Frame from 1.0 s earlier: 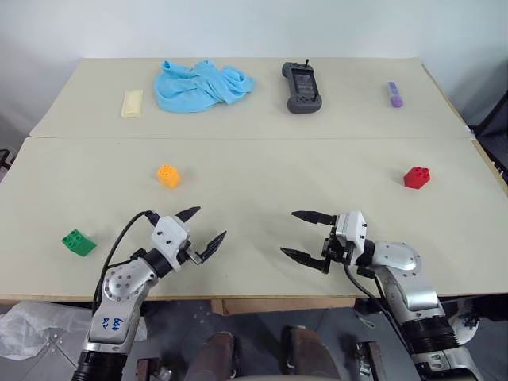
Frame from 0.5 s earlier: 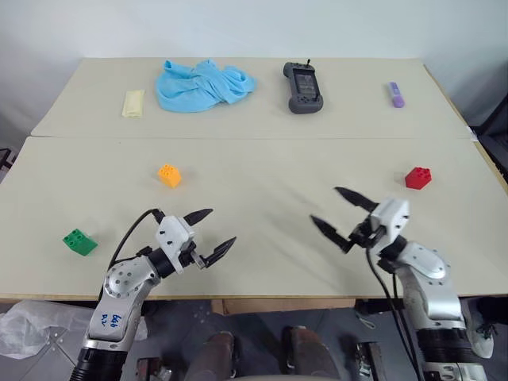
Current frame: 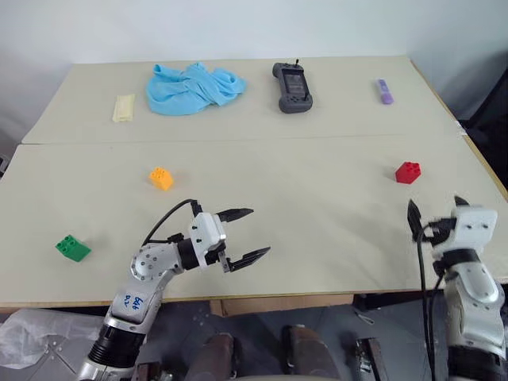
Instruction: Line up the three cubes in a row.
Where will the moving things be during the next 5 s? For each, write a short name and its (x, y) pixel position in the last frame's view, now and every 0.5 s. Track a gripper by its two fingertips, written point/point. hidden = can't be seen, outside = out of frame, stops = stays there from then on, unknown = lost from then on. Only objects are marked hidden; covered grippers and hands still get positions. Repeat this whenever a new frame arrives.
red toy cube: (408, 172) (415, 174) (406, 177) (346, 185) (330, 202) (314, 219) (305, 229) stops
green toy cube: (73, 248) (78, 245) (79, 244) (79, 244) (80, 243) (80, 243) (80, 243) (82, 240) (80, 239) (124, 234) (231, 227)
orange toy cube: (161, 179) (166, 177) (167, 177) (167, 177) (168, 177) (169, 176) (170, 176) stops
left gripper: (254, 210)/(271, 247) (246, 213)/(264, 248) (243, 213)/(262, 246) (231, 211)/(251, 242) (177, 219)/(207, 240) (123, 228)/(162, 237) (58, 264)/(103, 253) (41, 267)/(81, 246) (62, 249)/(90, 231) (114, 238)/(130, 234) (224, 221)/(230, 232)
right gripper: (456, 196)/(410, 199) (442, 163)/(402, 163) (413, 170)/(395, 175) (337, 174)/(330, 192) (312, 182)/(309, 210) (287, 190)/(289, 228) (267, 194)/(269, 239) (266, 195)/(267, 238) (265, 198)/(267, 241) (282, 201)/(281, 243) (324, 207)/(316, 245)

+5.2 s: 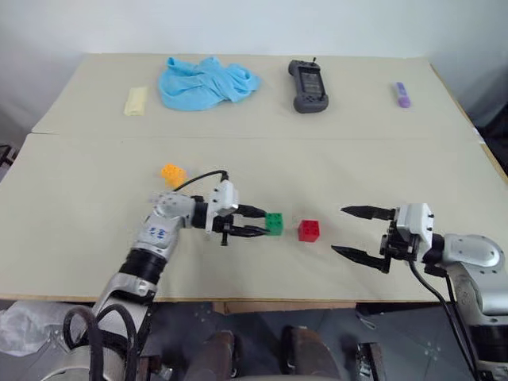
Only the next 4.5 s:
orange toy cube: (173, 175) (173, 175) (173, 175) (175, 174) (178, 174) (173, 175) (171, 174) (200, 212) (225, 227) (233, 225)
left gripper: (268, 214)/(270, 232) (274, 219)/(275, 236) (259, 213)/(261, 235) (203, 209)/(219, 233) (121, 223)/(154, 232) (144, 188)/(171, 199) (162, 173)/(179, 180) (193, 207)/(201, 221) (220, 219)/(223, 237) (229, 214)/(228, 241)
right gripper: (341, 209)/(330, 246) (354, 218)/(341, 254) (350, 217)/(339, 254) (337, 206)/(327, 244) (314, 182)/(302, 221) (311, 180)/(298, 220) (310, 183)/(296, 222) (312, 192)/(300, 230) (325, 207)/(312, 246) (335, 218)/(321, 256)

